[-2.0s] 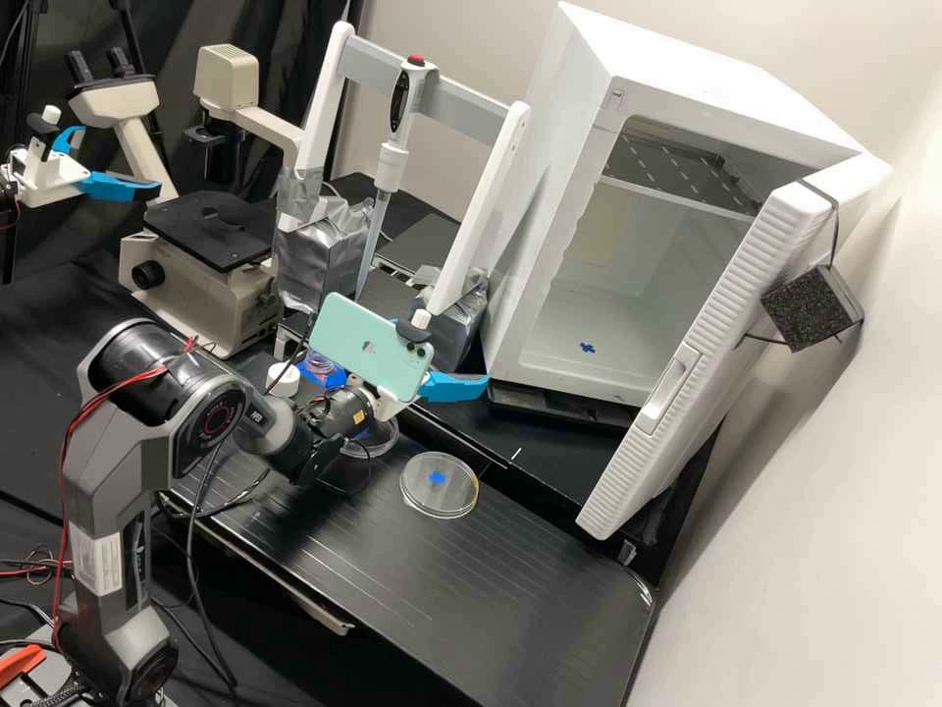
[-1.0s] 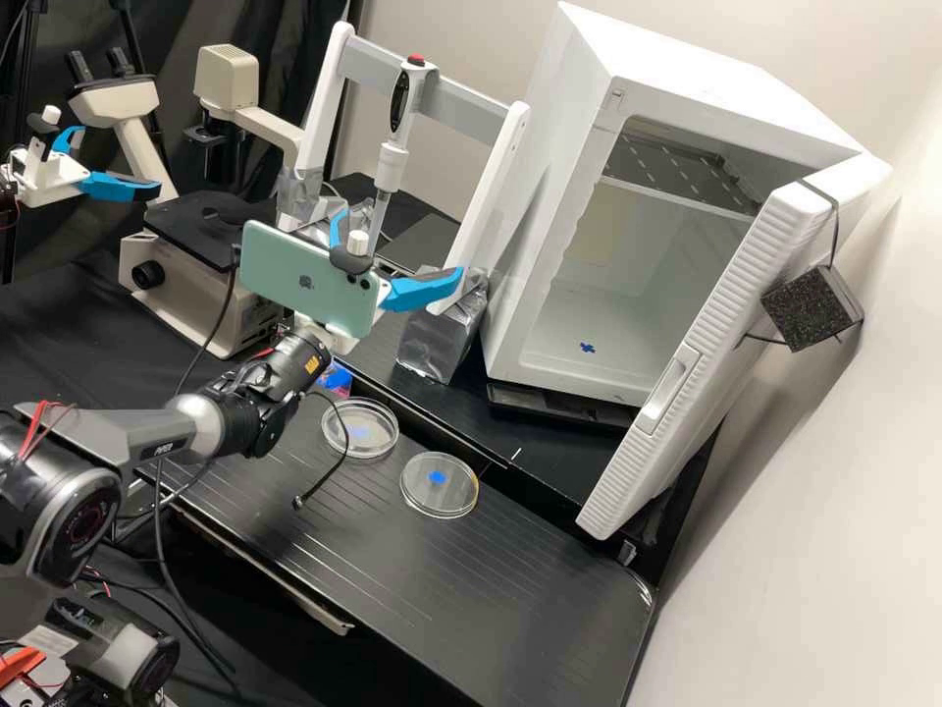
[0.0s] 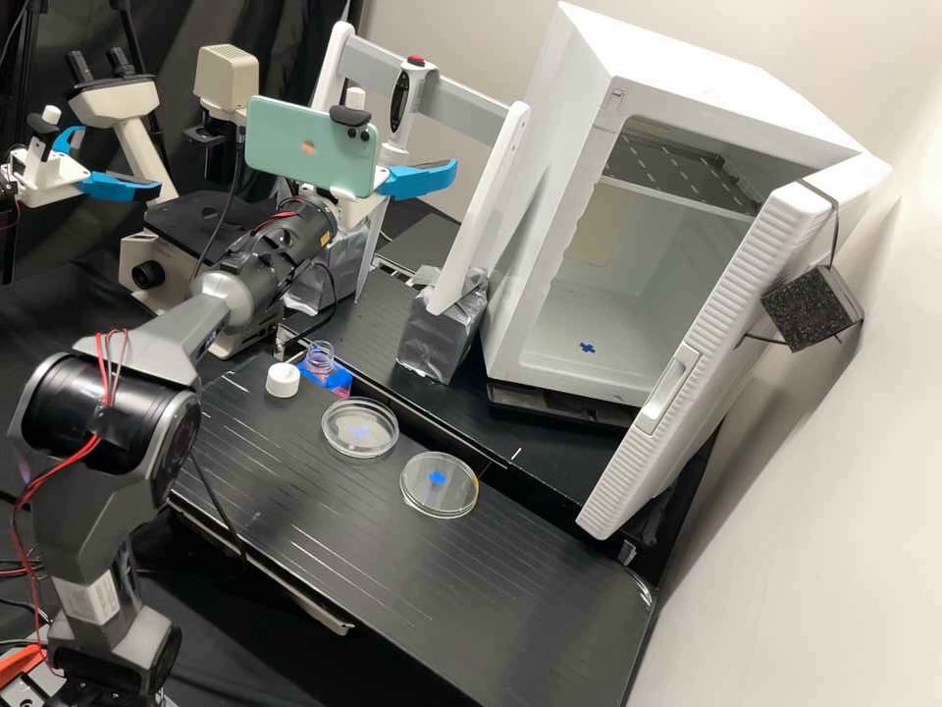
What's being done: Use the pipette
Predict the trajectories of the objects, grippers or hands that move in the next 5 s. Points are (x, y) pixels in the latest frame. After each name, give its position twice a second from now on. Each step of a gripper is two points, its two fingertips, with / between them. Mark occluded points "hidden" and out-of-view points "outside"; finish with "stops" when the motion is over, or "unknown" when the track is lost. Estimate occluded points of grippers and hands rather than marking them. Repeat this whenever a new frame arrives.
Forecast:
white pipette with red button: (391, 165) (391, 165) (391, 165) (391, 165) (391, 165) (387, 165) (386, 165) (380, 162) (380, 166) (381, 170) (377, 178)
robot's right gripper: (451, 169)/(346, 134) (410, 148)/(388, 142) (413, 148)/(391, 143) (412, 151)/(390, 146) (412, 151)/(390, 146) (409, 151)/(388, 145) (409, 152)/(388, 146) (405, 146)/(384, 140) (422, 132)/(400, 126) (415, 145)/(392, 137) (402, 163)/(379, 155)

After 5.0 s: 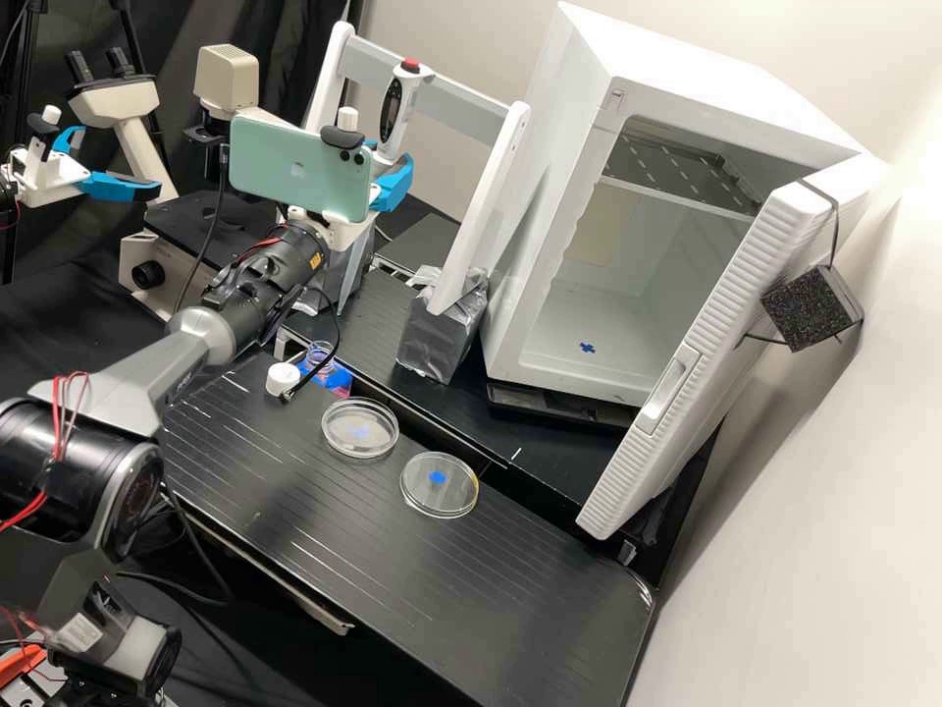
white pipette with red button: (377, 178) (352, 203) (350, 213) (358, 252) (354, 265) (351, 274) (351, 284) (352, 271) (359, 235) (370, 207) (372, 210)
robot's right gripper: (402, 163)/(379, 155) (371, 187)/(348, 181) (372, 194)/(350, 189) (376, 241)/(354, 234) (380, 256)/(358, 247) (371, 268)/(351, 259) (369, 277)/(348, 268) (372, 265)/(351, 256) (378, 222)/(356, 211) (392, 182)/(366, 173) (400, 199)/(374, 194)

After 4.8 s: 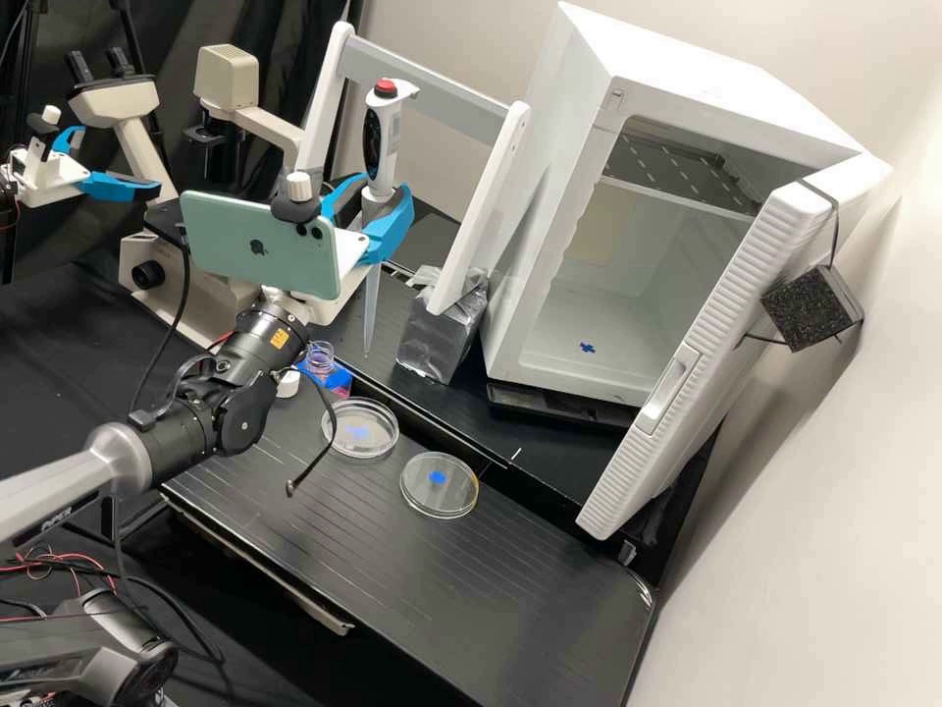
white pipette with red button: (378, 209) (362, 211) (375, 240) (370, 243) (367, 242) (379, 198) (401, 133) (400, 134) (395, 147) (395, 153) (395, 163)
robot's right gripper: (402, 195)/(376, 188) (385, 196)/(360, 194) (395, 221)/(371, 221) (388, 227)/(364, 227) (388, 227)/(364, 227) (403, 193)/(378, 191) (427, 107)/(402, 105) (434, 150)/(411, 146) (412, 137)/(388, 134) (413, 142)/(389, 139) (461, 160)/(351, 143)

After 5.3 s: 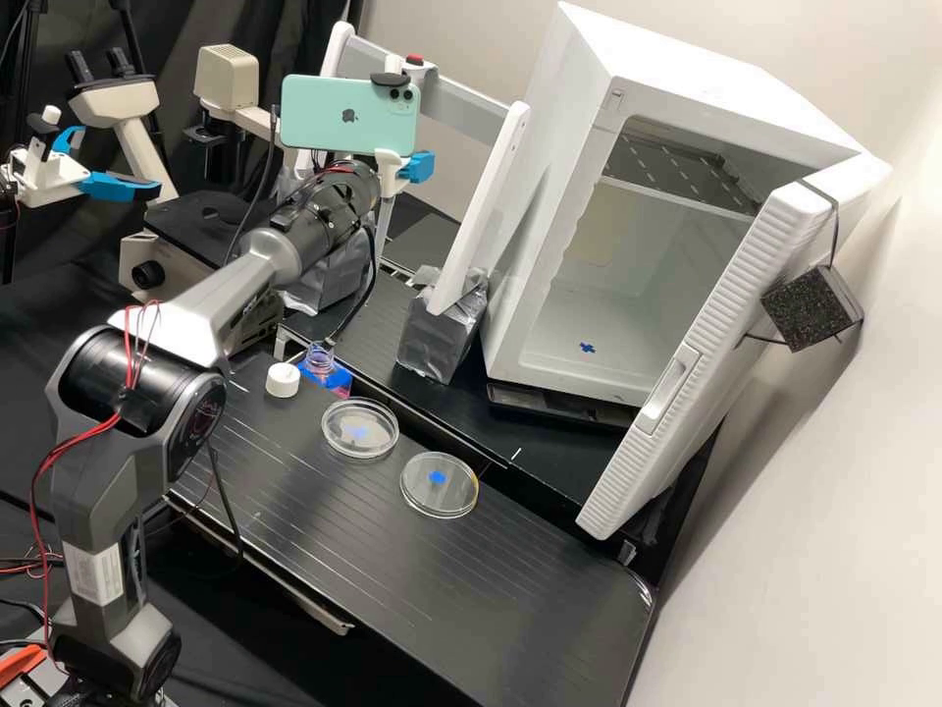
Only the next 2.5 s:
robot's right gripper: (461, 163)/(352, 145) (442, 187)/(333, 164) (451, 274)/(339, 229) (446, 336)/(337, 270) (382, 283)/(255, 253) (439, 290)/(323, 241)

